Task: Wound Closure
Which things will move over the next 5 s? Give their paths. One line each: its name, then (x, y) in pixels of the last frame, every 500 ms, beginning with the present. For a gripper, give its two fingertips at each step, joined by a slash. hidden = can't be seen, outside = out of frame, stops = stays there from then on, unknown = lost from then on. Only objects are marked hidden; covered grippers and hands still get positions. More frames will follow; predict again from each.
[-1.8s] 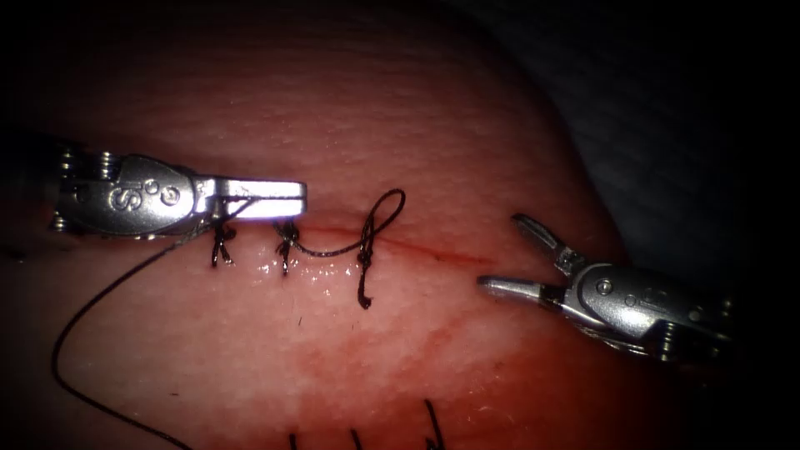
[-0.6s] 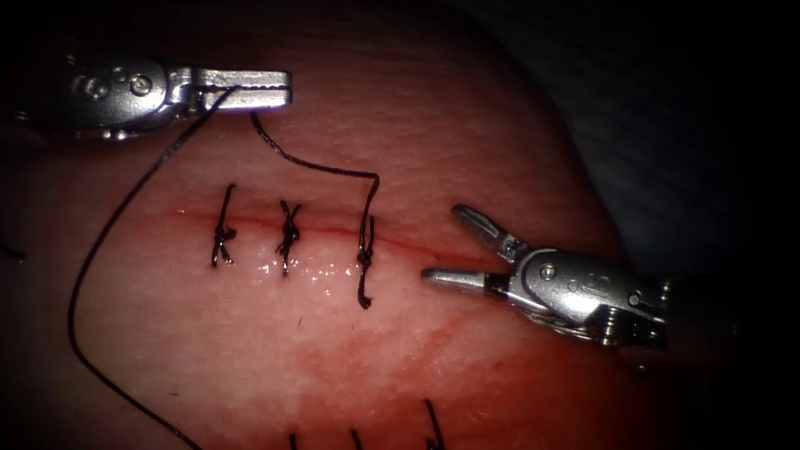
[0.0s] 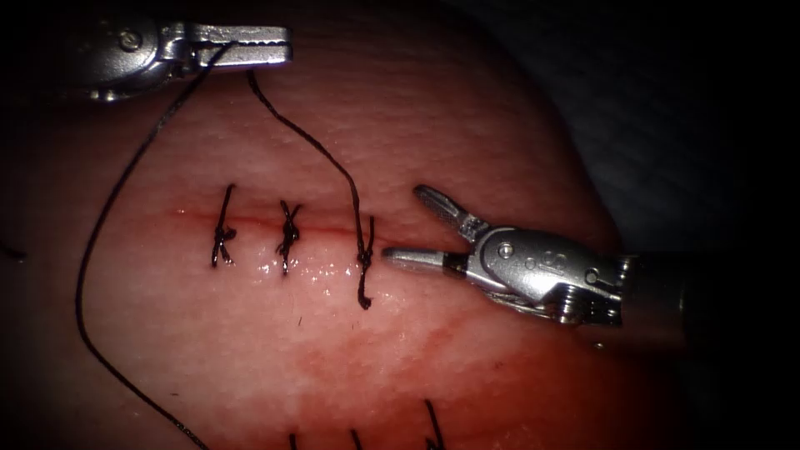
black suture thread: (179, 225) (184, 225) (190, 231) (196, 236) (204, 238) (206, 241) (203, 238) (206, 238) (210, 238) stops
left gripper: (290, 36)/(290, 53) (302, 39)/(302, 56) (323, 48)/(323, 67) (343, 57)/(343, 77) (359, 63)/(359, 83) (362, 68)/(362, 88) (353, 62)/(353, 83) (358, 61)/(358, 81) (367, 61)/(367, 81) stops
right gripper: (416, 189)/(384, 254) (378, 188)/(345, 252) (346, 182)/(312, 246) (317, 181)/(284, 238) (294, 196)/(280, 223) (287, 205)/(283, 214) (331, 191)/(304, 244) (324, 180)/(286, 243) (306, 178)/(270, 240) (287, 189)/(272, 219) (326, 197)/(314, 225)

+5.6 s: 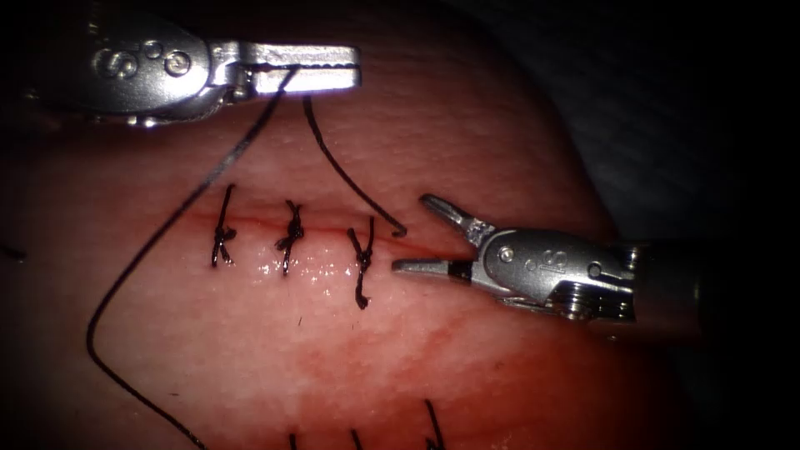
black suture thread: (220, 234) (248, 234) (336, 256) (390, 314) (444, 372) (452, 370) (431, 328) (329, 293) (227, 259) (145, 231) (145, 231)
left gripper: (359, 56)/(359, 76) (400, 59)/(400, 79) (535, 117)/(535, 135) (565, 171)/(564, 241) (595, 224)/(592, 346) (525, 233)/(515, 385) (386, 212)/(368, 379) (248, 161)/(255, 318) (110, 110)/(142, 258) (0, 63)/(39, 201) outside
right gripper: (421, 198)/(392, 266) (548, 195)/(516, 264) (675, 188)/(642, 256) (713, 184)/(681, 252) (750, 180)/(720, 247) (733, 173)/(699, 239) (680, 164)/(639, 230) (653, 162)/(613, 230) (626, 161)/(587, 231) (604, 161)/(566, 232) (604, 164)/(567, 237)

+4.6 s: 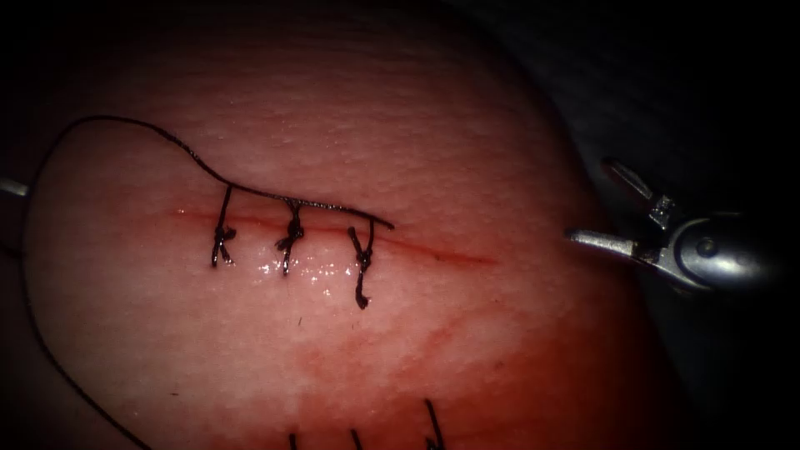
left gripper: (0, 56)/(26, 191) outside outside outside outside (216, 191)/(216, 302) (145, 216)/(145, 335) (72, 256)/(73, 376) (121, 321)/(111, 417) (187, 388)/(168, 448) (189, 426)/(185, 438)
right gripper: (604, 162)/(565, 234) (604, 164)/(568, 238) (609, 165)/(572, 240) (586, 185)/(556, 262) (563, 204)/(540, 285) (540, 224)/(524, 307) stops

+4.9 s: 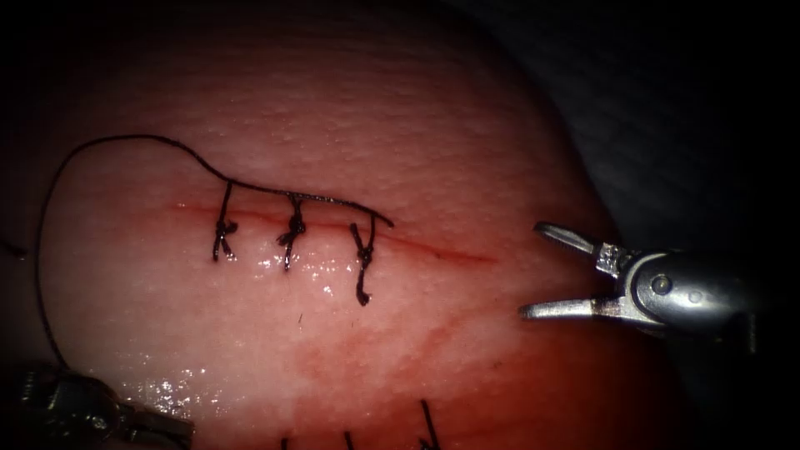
black suture thread: (154, 244) (151, 244) (219, 234) (286, 225) (340, 215) (364, 217) (368, 220) stops
left gripper: (192, 429)/(189, 441) (175, 416)/(172, 426) outside outside outside outside outside (355, 66)/(352, 188) (311, 131)/(309, 230) (287, 190)/(285, 274) (294, 230)/(293, 305)
right gripper: (535, 226)/(521, 311) (535, 226)/(521, 311) (534, 228)/(520, 312) (534, 229)/(519, 313) (534, 230)/(519, 315) (525, 234)/(510, 320) (522, 233)/(506, 318) (520, 233)/(505, 318) (518, 233)/(503, 318) stops

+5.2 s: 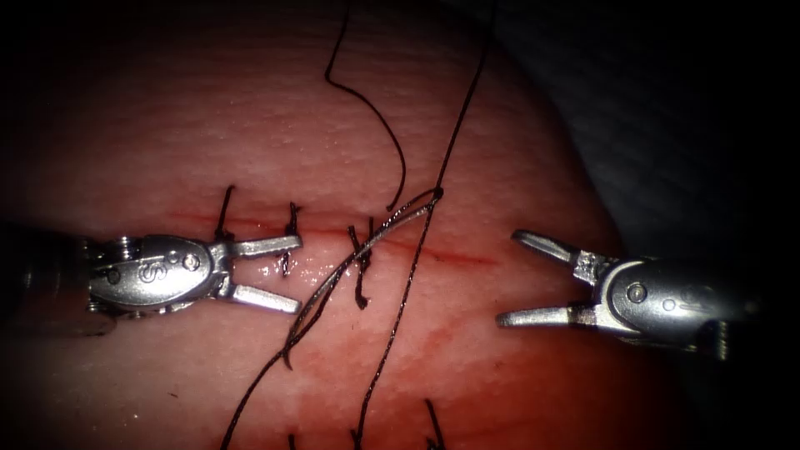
black suture thread: (371, 221) (372, 221) (389, 226) (398, 231) (401, 233) (404, 233) (394, 226) (374, 224) (409, 230) (376, 221) (362, 202)
curved metal suture needle: (346, 266) (349, 271) (362, 292) (364, 311) (361, 317) (360, 316) (365, 291) (362, 291) (367, 327) (320, 263) (319, 210)
left gripper: (299, 241)/(298, 307) (311, 244)/(318, 295) (315, 229)/(326, 302) (318, 236)/(330, 308) (320, 261)/(330, 329) (325, 296)/(332, 360) (346, 280)/(359, 340) (344, 279)/(368, 352) (338, 310)/(340, 322) (287, 245)/(292, 262) (289, 191)/(295, 212)

